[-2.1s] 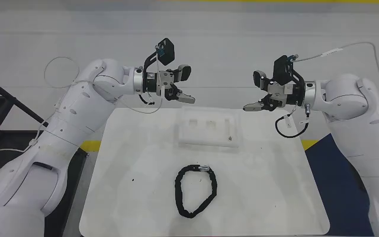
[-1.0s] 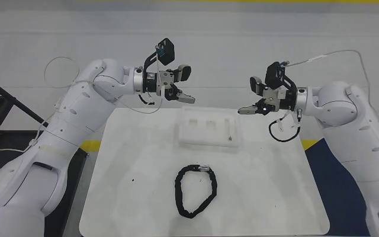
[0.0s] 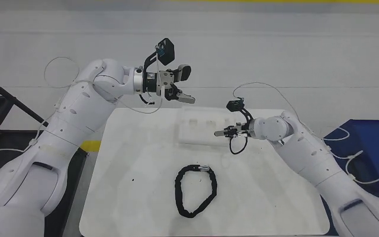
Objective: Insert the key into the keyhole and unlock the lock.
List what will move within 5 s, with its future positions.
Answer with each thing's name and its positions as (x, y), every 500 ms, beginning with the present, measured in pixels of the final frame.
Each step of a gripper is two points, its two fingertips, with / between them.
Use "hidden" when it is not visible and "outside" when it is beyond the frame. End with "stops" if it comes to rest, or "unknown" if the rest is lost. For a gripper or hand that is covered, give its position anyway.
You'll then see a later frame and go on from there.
white foam tray: (210, 127) (210, 126) (211, 126) (211, 125) (213, 123) (214, 122) stops
robot's right gripper: (214, 135)/(235, 129) (213, 132)/(235, 132) (213, 132)/(235, 132) (212, 140)/(236, 138) (212, 137)/(237, 135) (216, 136)/(236, 135) (222, 135)/(234, 136) (225, 137)/(234, 137) (229, 137)/(231, 137) (232, 135)/(232, 135) (231, 135)/(231, 135)

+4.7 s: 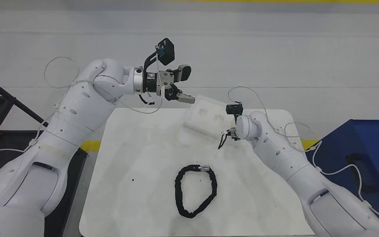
silver key: hidden hidden (228, 142) (243, 144) (250, 141) stops
robot's left gripper: (190, 71)/(194, 103) (190, 71)/(194, 103) (190, 71)/(194, 103) (190, 71)/(194, 103) (190, 71)/(194, 103) (191, 100)/(195, 129) (197, 130)/(196, 161) (199, 140)/(197, 170) (198, 134)/(200, 164) (198, 146)/(197, 179) (201, 151)/(199, 183)
robot's right gripper: (232, 135)/(232, 135) (229, 135)/(229, 135) (225, 142)/(225, 142) (245, 146)/(246, 146) (253, 141)/(253, 141) stops

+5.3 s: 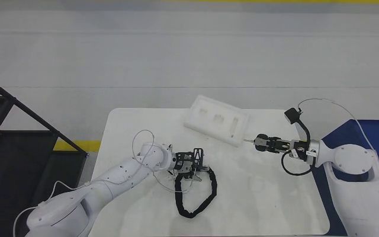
silver key: (250, 141) (250, 141) (250, 141) (245, 152) (243, 156) (242, 159) (234, 171) (229, 177) (226, 177) (223, 178) (227, 168)
black chain lock: (196, 190) (196, 188) (196, 187) (201, 181) (206, 172) (211, 162) (214, 164) (214, 173) (215, 174) (217, 175) (214, 171)
robot's left gripper: (202, 153)/(200, 182) (203, 163)/(203, 172) (206, 160)/(206, 162) (213, 160)/(213, 161) (219, 150)/(219, 152) (218, 152)/(218, 154) (225, 156)/(225, 158) (226, 161)/(226, 163) (226, 165)/(226, 167) (228, 165)/(227, 167) (220, 152)/(220, 153)
robot's right gripper: (253, 141)/(253, 141) (253, 141)/(253, 141) (253, 141)/(253, 141) (245, 152)/(246, 152) (245, 161)/(245, 161) (246, 157)/(247, 157) (234, 172)/(234, 172) (231, 176)/(231, 176) (228, 177)/(228, 177) (225, 177)/(225, 177) (229, 164)/(229, 164)

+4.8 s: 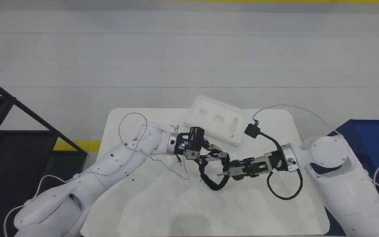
silver key: (226, 174) (230, 160) (232, 156) (231, 156) (230, 156) (229, 156) (229, 156) (228, 156) (227, 157) (226, 156) (225, 153)
robot's left gripper: (223, 155)/(223, 156) (220, 154)/(220, 155) (218, 152)/(218, 154) (216, 146)/(216, 148) (219, 148)/(219, 149) (220, 150)/(219, 151) (219, 151)/(219, 153) stops
robot's right gripper: (228, 173)/(228, 173) (231, 156)/(231, 156) (235, 154)/(235, 154) (234, 154)/(234, 154) (230, 157)/(230, 157) (229, 158)/(230, 158) (229, 157)/(229, 156) (228, 157)/(228, 157) (226, 157)/(226, 157) (223, 157)/(224, 157) (221, 159)/(236, 143)

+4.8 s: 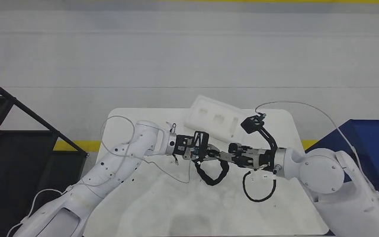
silver key: (225, 155) (226, 148) (226, 148) (227, 147) (226, 146) (226, 146) (226, 150) (226, 153) (226, 155) (225, 154) (222, 153)
robot's right gripper: (218, 157)/(228, 152) (229, 175)/(243, 142) (230, 178)/(242, 144) (230, 180)/(238, 136) (226, 187)/(228, 142) (227, 182)/(230, 138) (230, 169)/(232, 132) (225, 162)/(225, 145) (221, 158)/(222, 152) (219, 155)/(219, 154) (217, 155)/(217, 154)

